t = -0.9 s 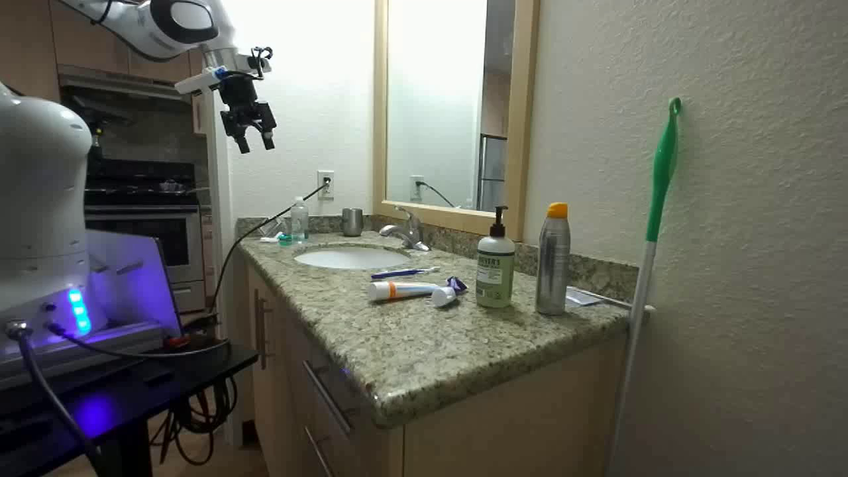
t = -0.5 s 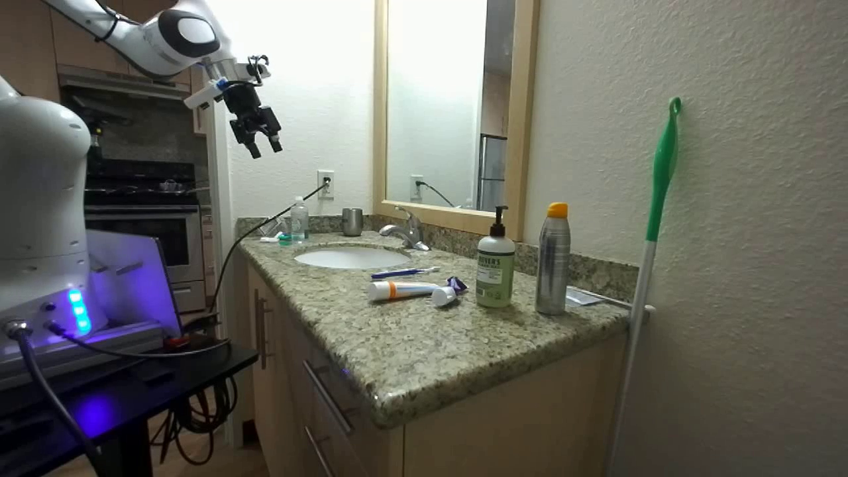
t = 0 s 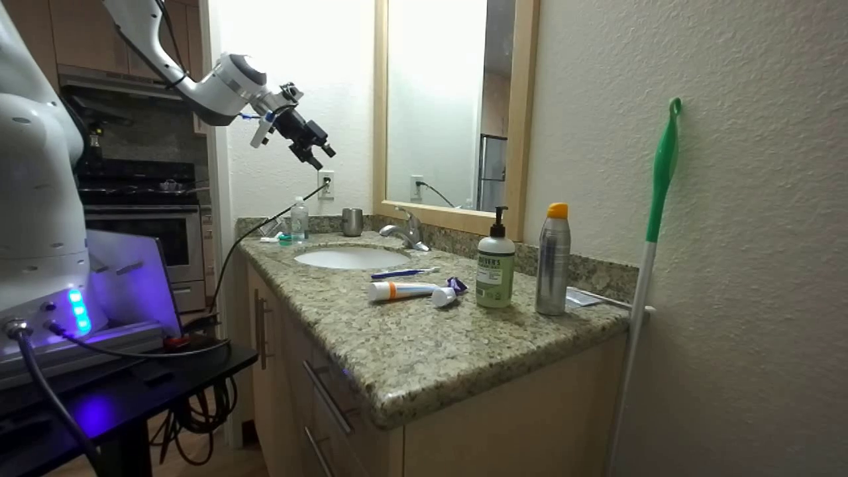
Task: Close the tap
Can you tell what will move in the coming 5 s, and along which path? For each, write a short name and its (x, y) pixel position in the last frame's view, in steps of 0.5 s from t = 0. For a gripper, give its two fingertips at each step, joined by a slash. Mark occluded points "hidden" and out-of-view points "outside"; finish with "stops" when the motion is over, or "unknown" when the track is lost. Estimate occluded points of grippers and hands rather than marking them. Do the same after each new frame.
gripper: (332, 157)/(319, 169) (342, 153)/(330, 166) (365, 181)/(355, 185) (384, 187)/(378, 189) (396, 191)/(393, 193) (398, 195)/(396, 196) (395, 202)/(394, 204) (387, 204)/(384, 204) (404, 185)/(401, 185) (402, 196)/(401, 197) (400, 203)/(399, 205)

